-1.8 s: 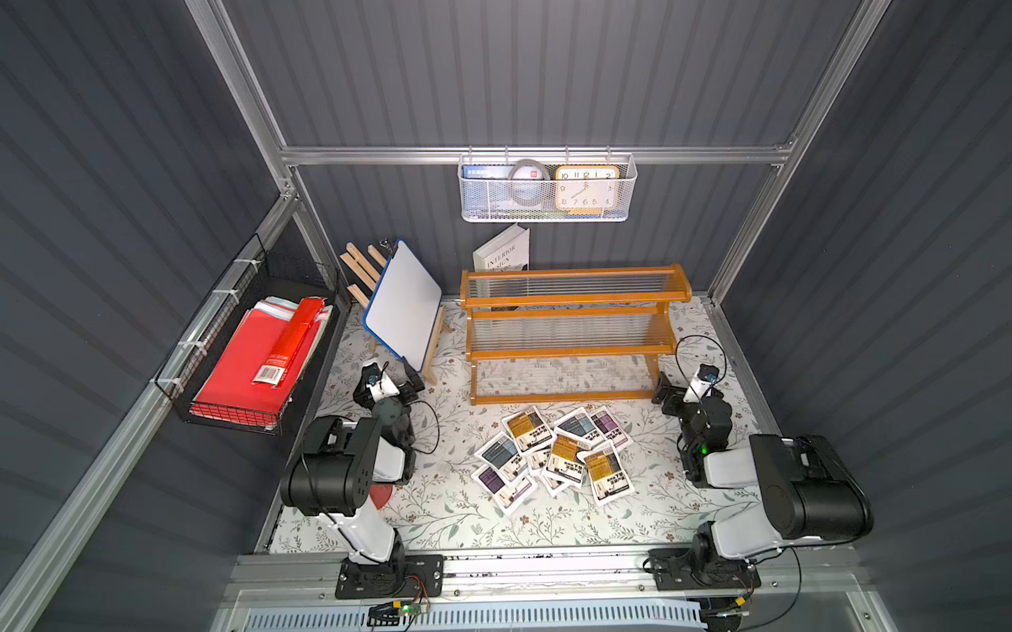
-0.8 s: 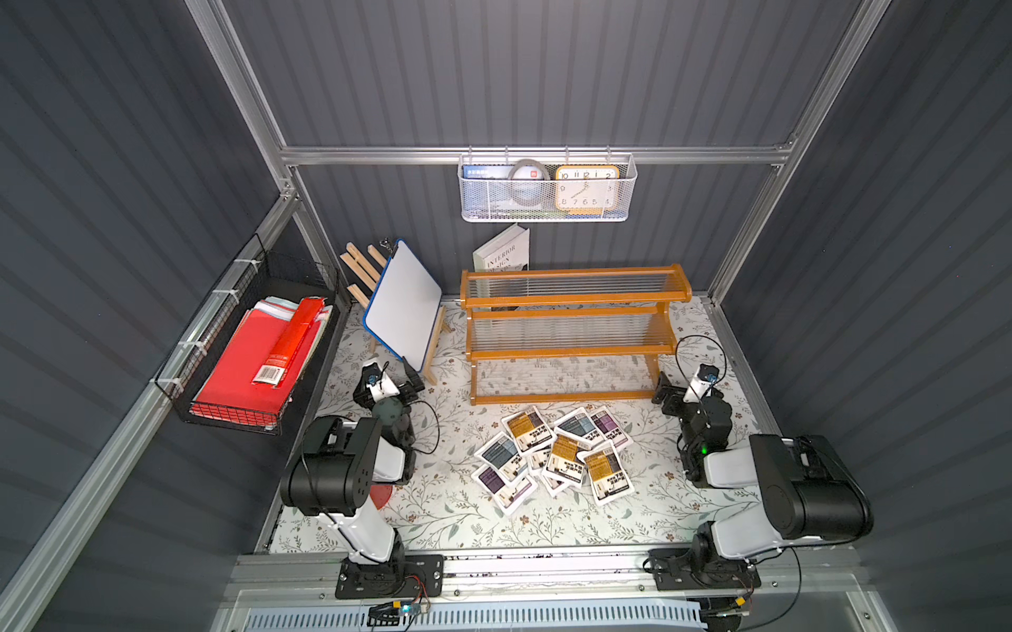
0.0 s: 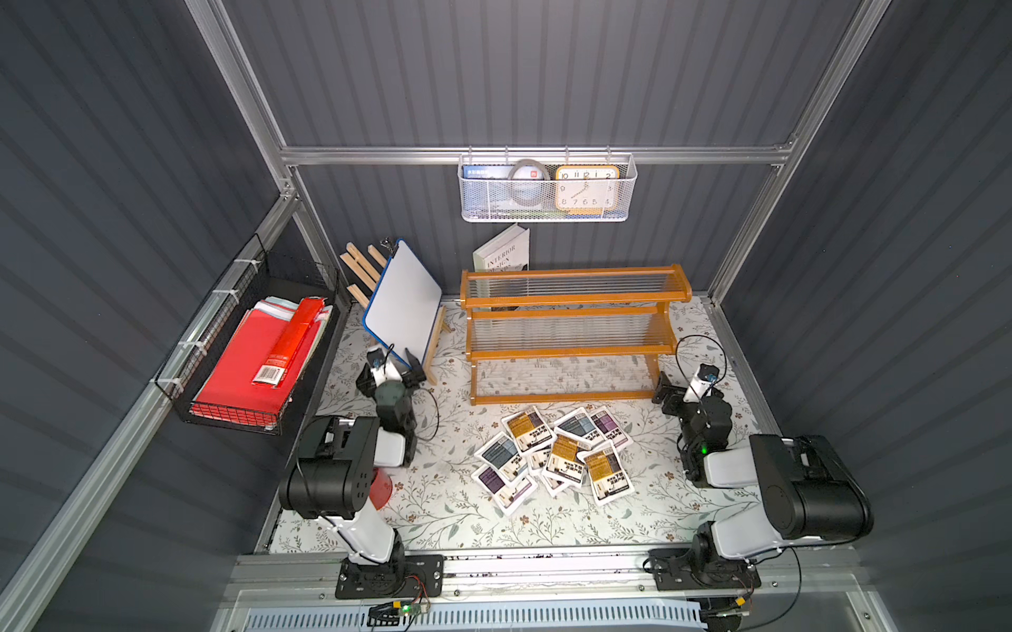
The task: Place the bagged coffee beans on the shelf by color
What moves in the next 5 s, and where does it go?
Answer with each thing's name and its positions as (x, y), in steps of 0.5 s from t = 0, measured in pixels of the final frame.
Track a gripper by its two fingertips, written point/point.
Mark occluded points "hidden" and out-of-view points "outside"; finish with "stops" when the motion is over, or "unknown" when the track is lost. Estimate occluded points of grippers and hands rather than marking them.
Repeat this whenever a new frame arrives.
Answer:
robot's left gripper: (370, 363)/(407, 350) (389, 341)/(426, 325) (416, 373)/(453, 357) (480, 392)/(511, 387) (494, 404)/(521, 401) (506, 408)/(532, 405) (521, 411)/(528, 411) (524, 413)/(530, 413) (523, 414)/(527, 414) (507, 413)/(526, 412) (496, 376)/(521, 375)
robot's right gripper: (660, 374)/(699, 380) (669, 361)/(698, 367) (620, 376)/(642, 379) (565, 421)/(582, 419) (554, 426)/(568, 425) (549, 435)/(562, 434) (547, 440)/(559, 437) (540, 434)/(549, 432) (540, 439)/(551, 437) (540, 438)/(541, 438) (546, 425)/(546, 425)

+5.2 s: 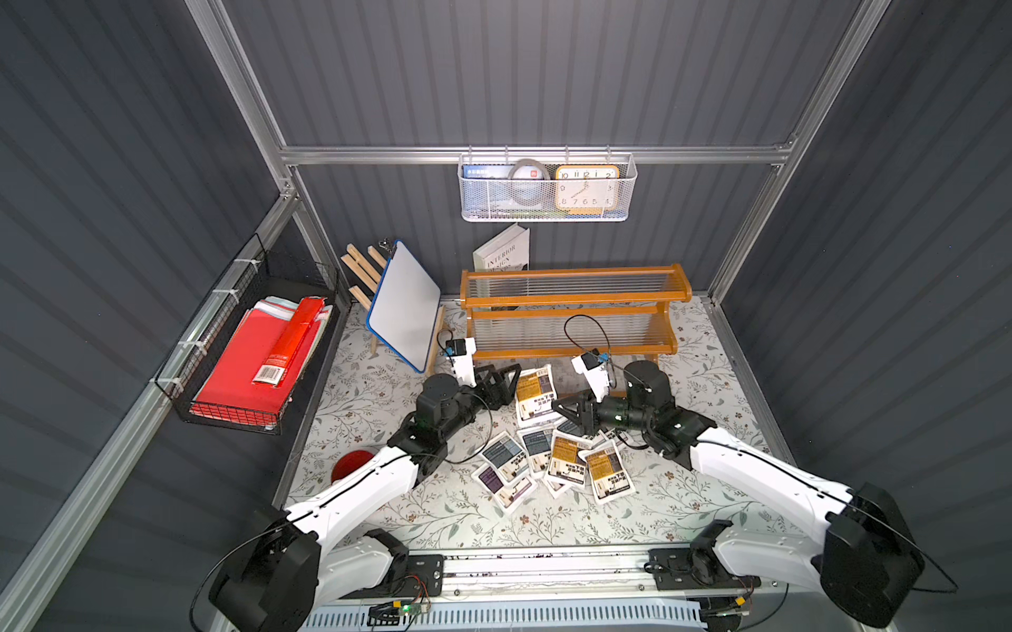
yellow coffee bag: (536, 393) (528, 335) (516, 311) (502, 294) (499, 286) stops
robot's left gripper: (494, 367)/(518, 367) (494, 340)/(514, 341) (493, 326)/(511, 328) (449, 347)/(471, 336) (444, 355)/(466, 343) (443, 360)/(465, 347) (445, 359)/(468, 347) (531, 405)/(554, 408) (545, 428)/(566, 435) (545, 444)/(565, 452) (546, 449)/(562, 456)
robot's right gripper: (553, 405)/(553, 405) (546, 347)/(547, 346) (529, 304)/(530, 303) (513, 291)/(513, 291) (513, 293)/(514, 293) (508, 292)/(521, 291) (548, 307)/(567, 305) (584, 436)/(599, 437) (575, 480)/(579, 479) (574, 476)/(577, 475) (564, 467)/(567, 466)

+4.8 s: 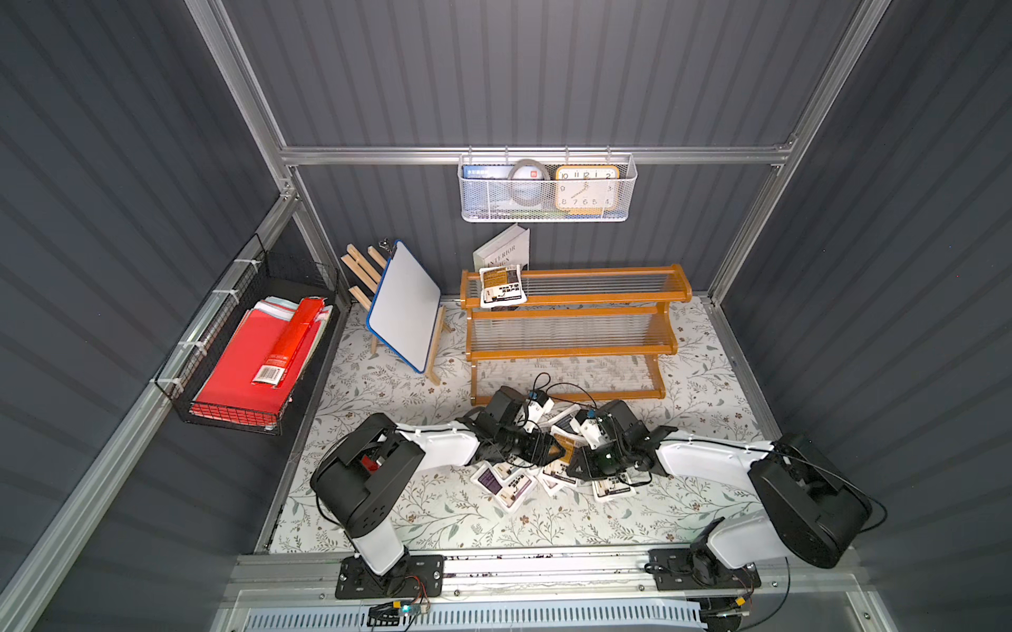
yellow coffee bag: (561, 457) (557, 452) (554, 441) (528, 373) (528, 366) (530, 364) (542, 359) (559, 316) (563, 261) (562, 267) (563, 275)
robot's left gripper: (546, 446)/(564, 454) (549, 453)/(556, 456) (550, 446)/(551, 447) (528, 379)/(529, 379) (525, 372)/(526, 372) (530, 373)/(531, 373) (515, 371)/(526, 370) (482, 373)/(495, 368) stops
robot's right gripper: (568, 472)/(571, 472) (564, 461)/(567, 461) (561, 448)/(571, 447) (563, 395)/(576, 395) (552, 383)/(562, 384) (542, 377)/(547, 377) (552, 379)/(554, 379) (579, 323)/(581, 322) (572, 270)/(574, 271) (572, 274)/(574, 275) (571, 290)/(574, 291)

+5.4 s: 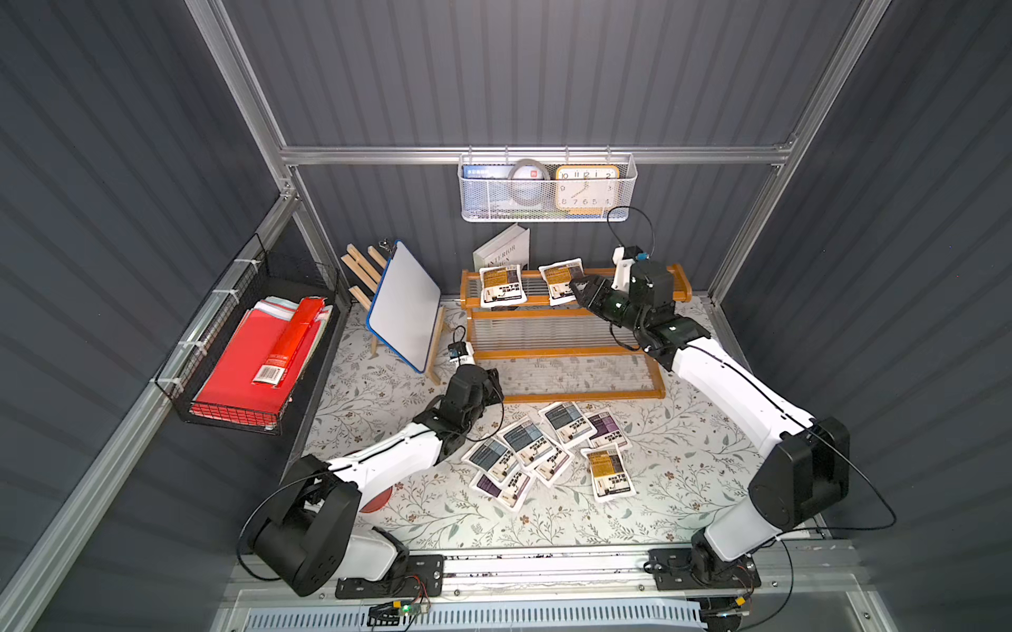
yellow coffee bag: (607, 474) (607, 474) (607, 474) (607, 474) (595, 464) (588, 458) (586, 454) (572, 433) (557, 408) stops
robot's left gripper: (484, 375)/(498, 372) (487, 376)/(500, 372) (518, 392)/(532, 392) (548, 405)/(564, 410) (554, 427)/(573, 435) (556, 441)/(573, 450) (567, 444)/(577, 449) (569, 447)/(570, 447) (543, 406)/(544, 406) stops
robot's right gripper: (571, 282)/(584, 290) (596, 299)/(617, 311) (608, 405)/(621, 408) (610, 473)/(618, 475) (595, 467)/(602, 469) (587, 460)/(593, 461) (583, 459)/(590, 459) (583, 449)/(597, 450) (589, 430)/(604, 431) (580, 417)/(594, 419) (569, 409)/(578, 412)

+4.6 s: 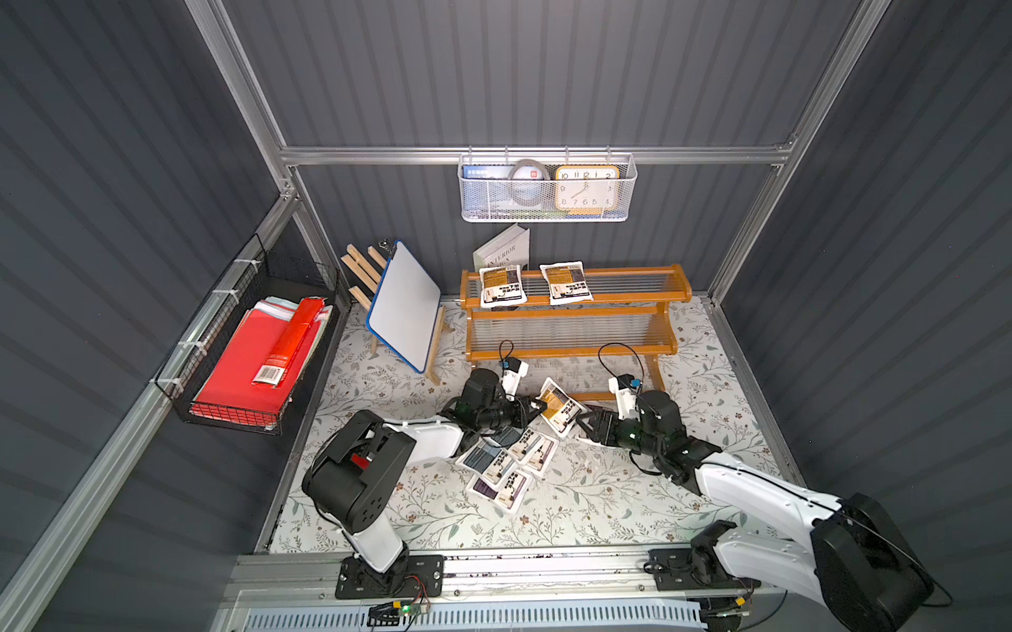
yellow coffee bag: (560, 406) (559, 400) (558, 396) (558, 395) (555, 391) (583, 383) (617, 351) (642, 283) (639, 254) (634, 264) (630, 274)
robot's left gripper: (545, 405)/(546, 405) (547, 404)/(547, 404) (543, 395)/(544, 395) (542, 393)/(543, 393) (541, 391)/(541, 391) (527, 386)/(538, 386) (485, 386)/(499, 380) (481, 388)/(495, 382) (476, 385)/(490, 378) stops
robot's right gripper: (577, 418)/(590, 420) (567, 408)/(575, 410) (570, 409)/(578, 410) (567, 411)/(575, 413) (563, 400)/(564, 400) (575, 400)/(576, 401) (633, 376)/(635, 377) (643, 284)/(645, 285) (646, 268)/(648, 269) (641, 278)/(642, 279) (635, 278)/(648, 291)

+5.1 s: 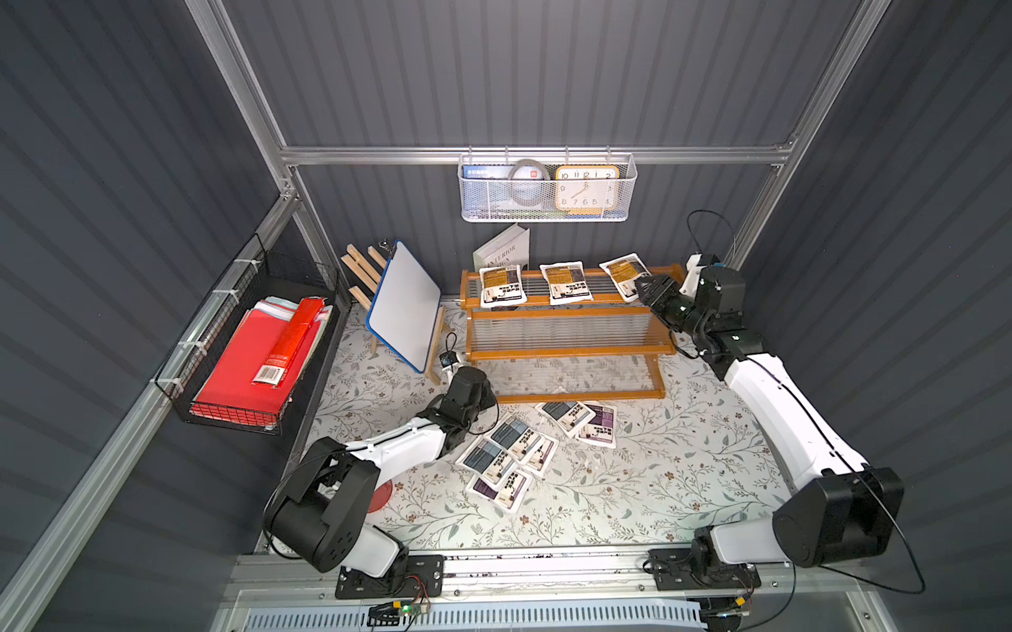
blue-grey coffee bag: (566, 416) (566, 416) (566, 416) (568, 417) (571, 417) (573, 417) (576, 418) (583, 424) (606, 401) (627, 352) (637, 327)
robot's left gripper: (473, 388)/(487, 382) (477, 388)/(492, 383) (521, 406)/(537, 406) (533, 407)/(548, 407) (542, 409)/(555, 411) (546, 410)/(556, 412) (548, 411)/(558, 413) (539, 419)/(553, 422) (524, 412)/(539, 412) (518, 414)/(533, 413) (515, 409)/(530, 408)
robot's right gripper: (637, 281)/(651, 296) (656, 336)/(672, 350) (613, 418)/(629, 427) (595, 417)/(609, 425) (589, 417)/(602, 425) (585, 416)/(596, 424) (581, 419)/(585, 422) (590, 429)/(591, 430) (615, 411)/(615, 411) (635, 362)/(635, 363) (642, 333)/(642, 333)

